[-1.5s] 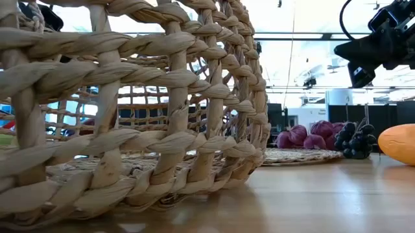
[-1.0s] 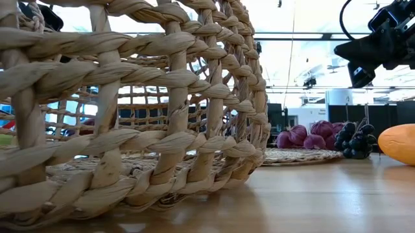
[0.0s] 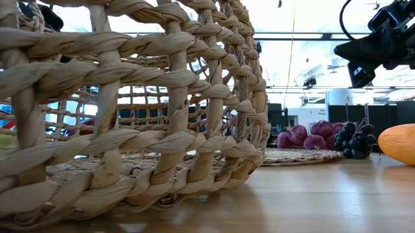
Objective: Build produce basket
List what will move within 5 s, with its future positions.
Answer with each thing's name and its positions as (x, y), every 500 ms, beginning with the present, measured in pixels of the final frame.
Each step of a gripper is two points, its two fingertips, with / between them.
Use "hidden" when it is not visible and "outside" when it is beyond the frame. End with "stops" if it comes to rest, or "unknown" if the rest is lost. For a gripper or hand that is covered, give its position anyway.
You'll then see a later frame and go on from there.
woven wicker basket: (126, 100) (126, 100) (126, 100) (126, 100) (126, 100) (126, 100) (139, 96) (192, 82) (217, 87) (219, 68) (188, 50)
robot's right gripper: (334, 79)/(334, 79) (332, 68)/(332, 68) (337, 13)/(337, 13) outside/(254, 8) outside/(238, 14) (225, 36)/(237, 47) (235, 37)/(236, 38) outside (233, 1)/(234, 2) outside outside

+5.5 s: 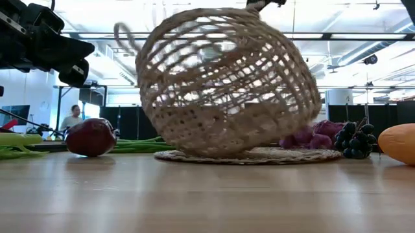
woven wicker basket: (226, 83) (226, 89) (235, 94) stops
robot's right gripper: (252, 24)/(252, 24) (254, 32)/(256, 31) (262, 21)/(265, 19) outside (350, 44)/(350, 46) (371, 105)/(373, 103) (357, 134)/(359, 131) (350, 135)/(350, 134) (340, 113)/(340, 113) (346, 127)/(341, 122) (339, 133)/(337, 131)

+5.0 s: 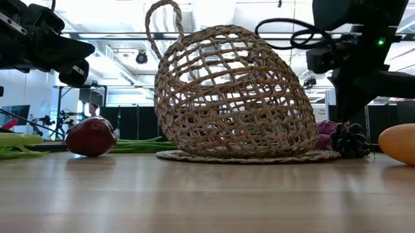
woven wicker basket: (235, 94) (235, 94) (235, 94) (235, 94) (235, 94) (235, 94) (233, 95) (230, 97) (228, 100) stops
bunch of dark grapes: (350, 141) (349, 141) (329, 115) (293, 99) (253, 94) (213, 89) (201, 97) (201, 112) (202, 127) (202, 132) (202, 132)
robot's right gripper: (340, 134)/(338, 132) (343, 141)/(343, 140) (325, 94)/(325, 94) (295, 17)/(295, 17) outside (213, 26)/(213, 26) (215, 77)/(215, 77) (214, 92)/(214, 92) (213, 66)/(216, 64) outside (295, 45)/(295, 46)

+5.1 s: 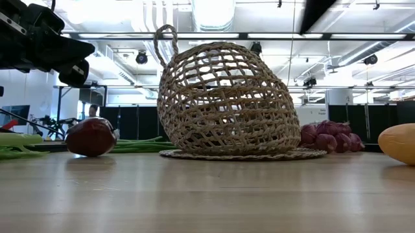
green lettuce leaf: hidden hidden hidden hidden hidden hidden hidden (237, 1) (219, 20) (212, 47) (220, 72)
orange-yellow mango: (405, 144) (405, 144) (405, 144) (404, 144) (401, 145) (374, 145) (355, 146) stops
yellow bell pepper: hidden hidden hidden hidden hidden (403, 134) (394, 135) stops
robot's right gripper: (307, 54)/(306, 55) outside outside outside outside outside outside outside (205, 2)/(208, 3) (214, 70)/(216, 70) (217, 81)/(224, 80)

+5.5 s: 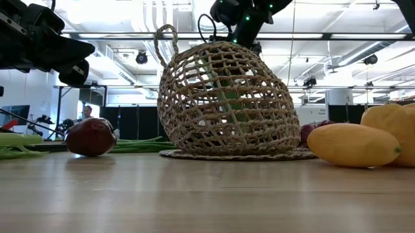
green lettuce leaf: (228, 97) (216, 106) stops
orange-yellow mango: (353, 146) (353, 146) (353, 146) (356, 146) (364, 146) (372, 146) (371, 146) (289, 53) (201, 9) (220, 81) (236, 104)
yellow bell pepper: (393, 135) (393, 135) (393, 135) (394, 135) (396, 134) (399, 134) (409, 134) stops
robot's right gripper: (218, 86)/(228, 85) (217, 79)/(229, 78) (208, 22)/(216, 26) (307, 81)/(308, 82) (312, 135)/(325, 128) (325, 166)/(341, 155) (335, 178)/(346, 169) (250, 63)/(258, 73) (191, 7)/(201, 12) (207, 80)/(213, 86) (220, 104)/(223, 110)

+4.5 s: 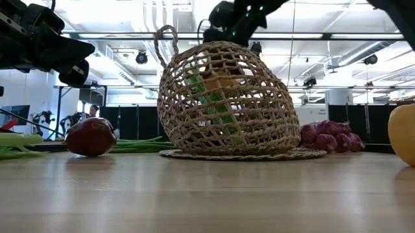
woven wicker basket: (227, 100) (228, 98) (229, 95) (243, 80) (257, 80) (250, 107) (250, 107) (247, 102) (230, 83) (206, 78) (217, 87)
round woven placemat: (243, 153) (243, 153) (243, 153) (254, 157) (271, 163) hidden hidden hidden (249, 156) (243, 153) (243, 153)
bunch of dark grapes: (202, 132) (202, 132) (202, 131) (199, 124) (189, 124) (182, 135) (182, 135) (181, 133) (178, 127) (181, 118) (187, 124)
green lettuce leaf: (216, 106) (215, 104) (213, 101) (215, 71) (211, 34) (198, 41) (200, 43) (198, 48) (193, 67) (189, 65) (195, 78)
orange-yellow mango: (220, 81) (236, 104) (231, 120) (233, 110) (267, 91) (309, 123) (324, 140) (308, 134) (234, 134) (200, 133) (204, 134)
robot's right gripper: (207, 80)/(213, 86) (220, 104)/(223, 110) (221, 108)/(226, 114) (224, 57)/(231, 54) (224, 61)/(232, 55) (224, 26)/(233, 22) (230, 42)/(232, 50) (226, 69)/(227, 69) (226, 67)/(226, 67) (223, 42)/(224, 42) (239, 60)/(240, 60)

